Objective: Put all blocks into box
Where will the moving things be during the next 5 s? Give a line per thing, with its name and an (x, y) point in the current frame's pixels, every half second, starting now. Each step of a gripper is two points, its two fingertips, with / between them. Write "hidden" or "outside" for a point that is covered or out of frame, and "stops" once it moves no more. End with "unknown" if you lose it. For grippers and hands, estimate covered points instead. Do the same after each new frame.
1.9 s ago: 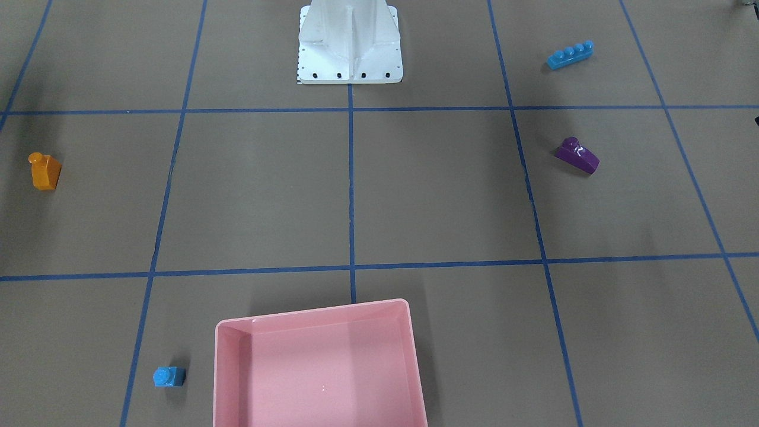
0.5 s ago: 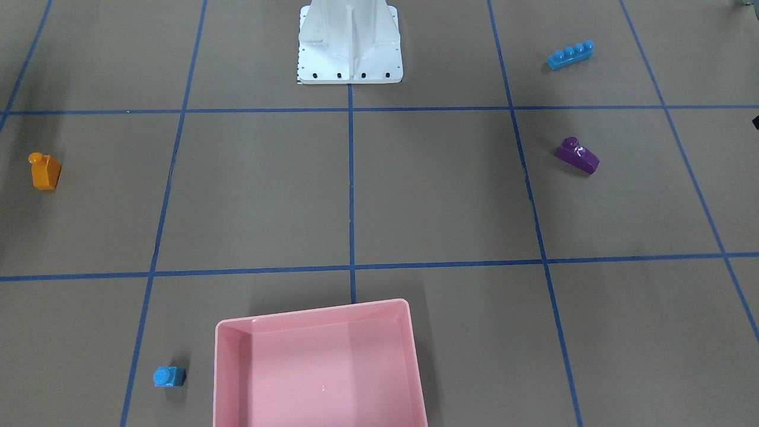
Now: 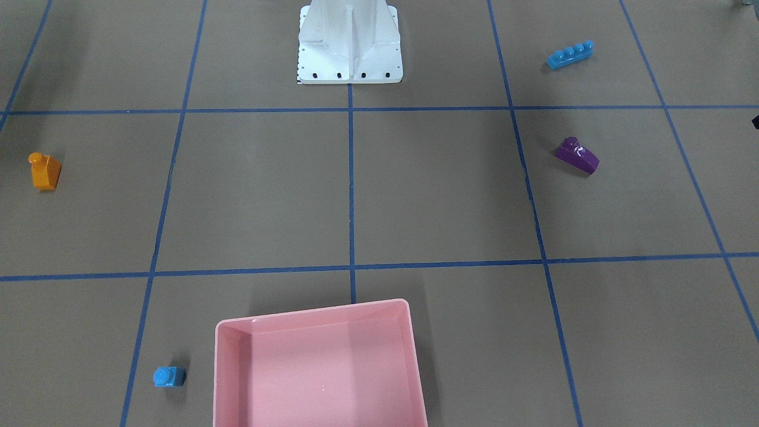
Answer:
green two-stud block: hidden hidden hidden hidden hidden hidden hidden (114, 265) (199, 312) (262, 347) (282, 360)
robot's left gripper: outside/(757, 125) outside/(756, 125) outside/(757, 126) outside/(757, 126) outside/(750, 128) (743, 144)/(699, 133) (679, 146)/(637, 127) (617, 128)/(583, 105) (598, 96)/(570, 72) (582, 87)/(558, 62) (574, 73)/(552, 49)
robot's right gripper: outside outside outside outside outside outside outside (144, 266)/(126, 262) (244, 322)/(226, 313) (274, 355)/(257, 345) (294, 359)/(275, 349)

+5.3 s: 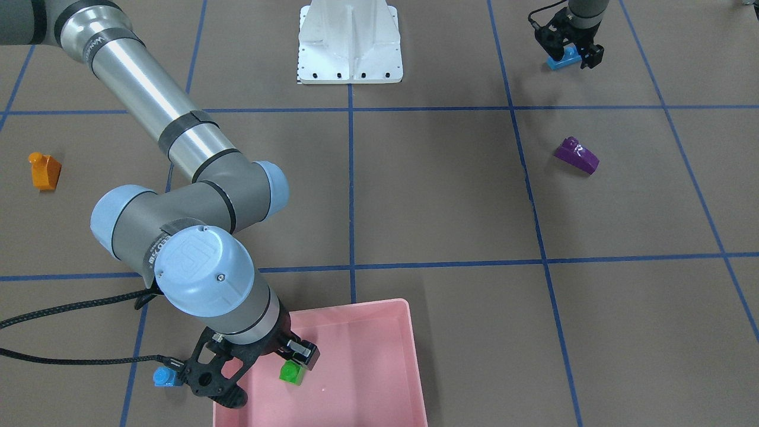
green two-stud block: (293, 366) (294, 365) (295, 363) (295, 362) (295, 362) (295, 362) (295, 362) (295, 362) (295, 362) (289, 362) (278, 363)
long blue block: (570, 55) (570, 51) (569, 48) (559, 66) (530, 134) (501, 202) (469, 258) (435, 304) (402, 351) (363, 367) (322, 364)
robot's left gripper: (582, 66)/(561, 42) (577, 70)/(557, 47) (575, 62)/(567, 53) (565, 54)/(556, 45) (521, 121)/(508, 114) (497, 202)/(480, 196) (442, 296)/(422, 294) (402, 355)/(381, 355) (394, 373)/(372, 374) (407, 366)/(352, 367) (458, 290)/(399, 284)
robot's right gripper: (303, 361)/(272, 344) (310, 364)/(263, 340) (311, 365)/(264, 341) (278, 381)/(230, 356) (165, 376)/(119, 355) (57, 325)/(14, 315) (31, 236)/outside (42, 192)/outside (59, 180)/(16, 182) (60, 180)/(20, 181) (56, 175)/(41, 175)

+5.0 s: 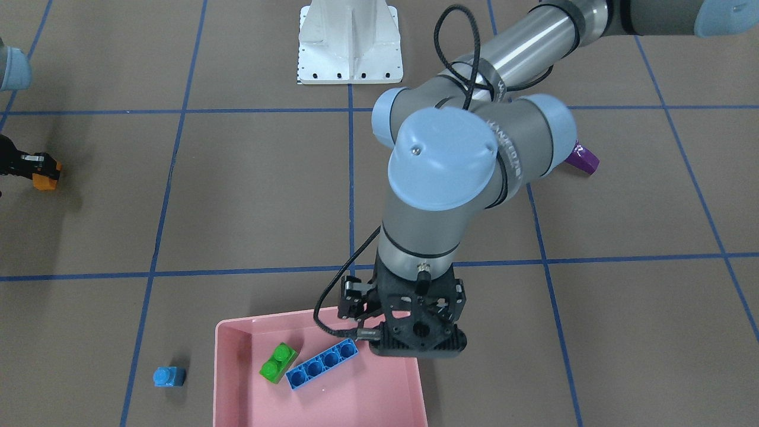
long blue block: (321, 364) (333, 382) stops
orange block: (45, 172) (56, 174) (86, 221) (174, 312) (259, 388) (282, 403) (302, 419) stops
purple block: (576, 155) hidden (576, 155) (576, 155) (576, 155) (576, 155) (576, 155) (577, 155) (577, 155) (576, 156) (555, 165)
robot's left gripper: (460, 289)/(400, 283) (583, 201)/(536, 181) (637, 165)/(595, 143) (641, 134)/(598, 126) (631, 120)/(592, 127) (620, 136)/(590, 153) (610, 147)/(590, 170) (591, 145)/(572, 168) (588, 144)/(570, 165) (585, 146)/(572, 161) (564, 151)/(557, 159)
robot's right gripper: (56, 175)/(41, 175) (69, 193)/(54, 193) (127, 267)/(108, 264) (212, 353)/(192, 348) (271, 396)/(250, 391) (291, 394)/(260, 387) (304, 396)/(248, 385) (241, 419)/(185, 404) (182, 419)/(129, 405) (151, 416)/(98, 403) (117, 418)/(63, 406)

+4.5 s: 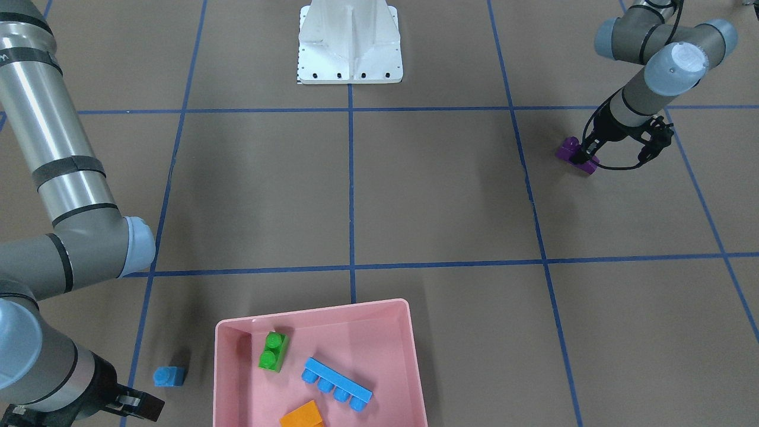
purple block: (578, 155) (556, 165) (535, 176) (516, 198) (477, 256) (438, 313) (400, 368) (387, 375) (379, 378) stops
small blue block: (168, 377) (168, 377) (168, 377) (168, 377) (167, 387) (166, 397) (167, 406) (211, 409) (242, 408) (256, 399) (270, 389)
robot's left gripper: (586, 145)/(572, 162) (566, 150)/(559, 159) (535, 174)/(526, 183) (507, 209)/(497, 218) (476, 256)/(463, 267) (440, 323)/(424, 336) (409, 363)/(392, 375) (396, 361)/(366, 377) (437, 348)/(384, 369) (557, 316)/(504, 325) (703, 254)/(650, 247)
robot's right gripper: (154, 416)/(101, 403) (117, 419)/(64, 406) (137, 402)/(87, 392) (186, 378)/(138, 375) (198, 372)/(154, 371) (186, 381)/(167, 382) (182, 403)/(162, 403) (215, 425)/(193, 425) (280, 394)/(259, 392) (328, 375)/(289, 372) (262, 338)/(208, 336)

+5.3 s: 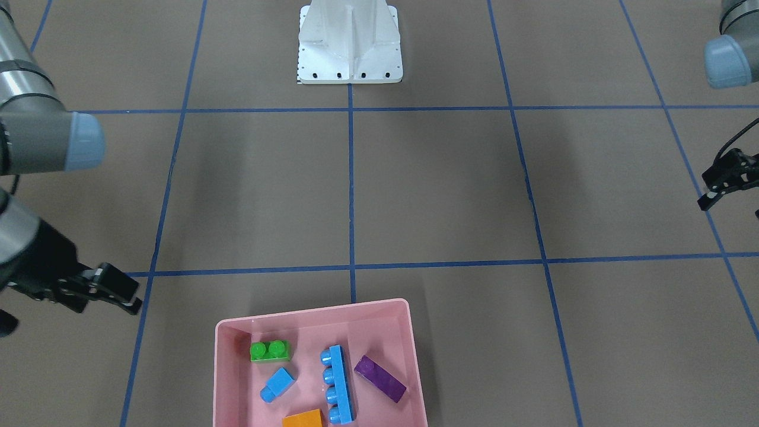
robot's left gripper: (756, 219)/(702, 208) outside/(751, 172) outside outside outside outside outside stops
robot's right gripper: (140, 312)/(89, 311) outside outside outside outside outside outside outside outside outside outside

